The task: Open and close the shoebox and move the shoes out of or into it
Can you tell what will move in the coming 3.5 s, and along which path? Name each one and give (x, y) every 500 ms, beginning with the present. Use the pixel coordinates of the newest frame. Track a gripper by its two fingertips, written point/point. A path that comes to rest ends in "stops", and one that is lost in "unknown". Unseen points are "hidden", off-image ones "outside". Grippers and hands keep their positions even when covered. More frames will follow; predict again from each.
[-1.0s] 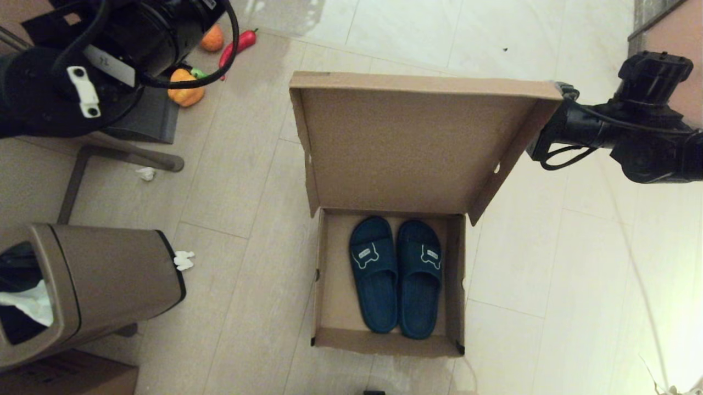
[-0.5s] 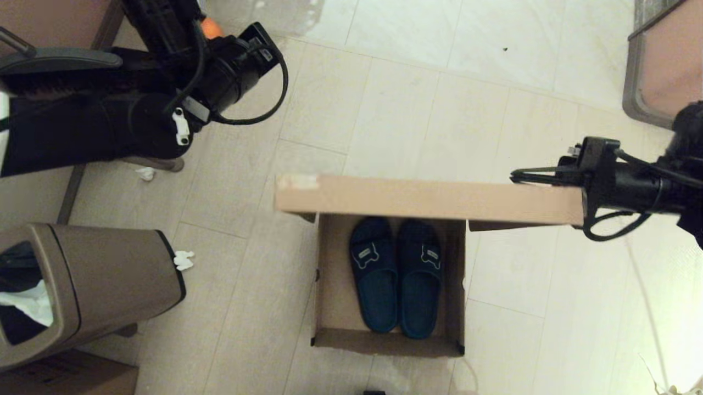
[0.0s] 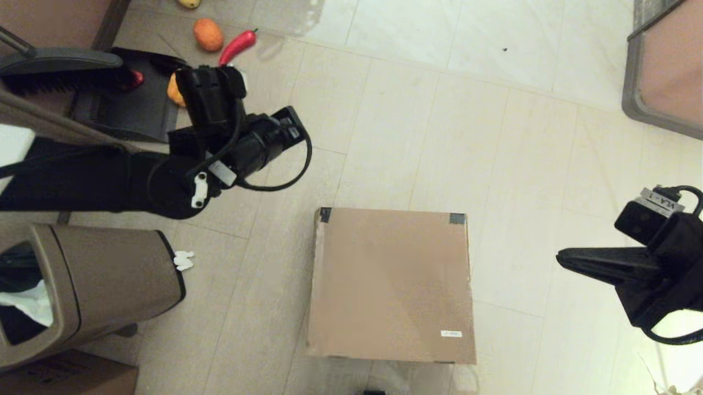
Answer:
robot's left gripper: (294, 129)/(296, 128) (209, 267)/(211, 266) (70, 387)/(73, 385) outside outside outside stops
robot's right gripper: (565, 250)/(563, 253) (558, 338)/(558, 338) outside outside outside outside outside outside

